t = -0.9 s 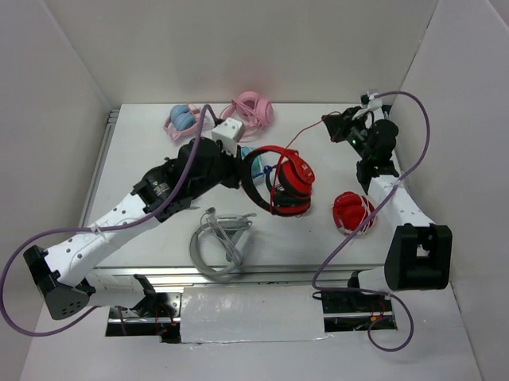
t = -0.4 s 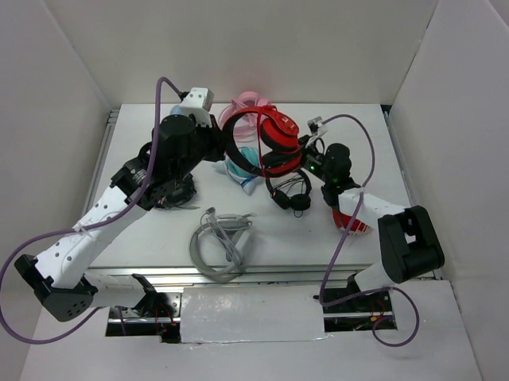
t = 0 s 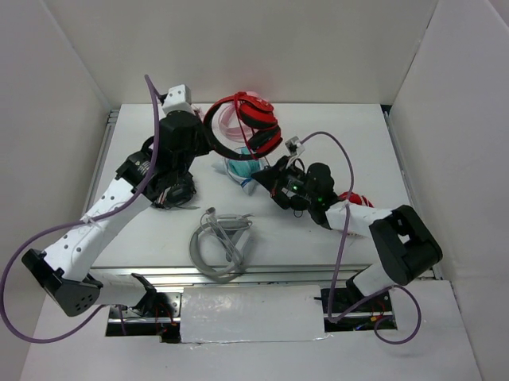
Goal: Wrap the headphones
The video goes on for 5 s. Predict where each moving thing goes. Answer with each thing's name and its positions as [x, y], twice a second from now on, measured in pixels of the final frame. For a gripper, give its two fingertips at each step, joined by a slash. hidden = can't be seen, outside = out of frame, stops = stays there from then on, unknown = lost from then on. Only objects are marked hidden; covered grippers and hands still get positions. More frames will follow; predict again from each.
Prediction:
red and black headphones: [243, 126] [238, 134] [247, 145] [277, 158] [297, 163] [309, 164] [316, 156] [320, 151] [326, 153] [333, 154] [333, 154]
robot's left gripper: [208, 132]/[208, 132] [199, 142]/[199, 142] [216, 156]/[216, 156] [248, 166]/[248, 166] [278, 157]/[278, 157] [284, 166]/[284, 166] [289, 159]/[289, 159] [294, 153]/[294, 153] [296, 151]/[302, 152] [296, 148]/[316, 151] [296, 130]/[318, 134]
robot's right gripper: [252, 174]/[252, 174] [239, 188]/[239, 188] [237, 188]/[237, 188] [267, 186]/[268, 186] [298, 169]/[303, 171] [301, 167]/[309, 170] [304, 160]/[312, 163] [309, 152]/[316, 155] [313, 154]/[320, 158] [318, 147]/[327, 152] [308, 145]/[320, 151]

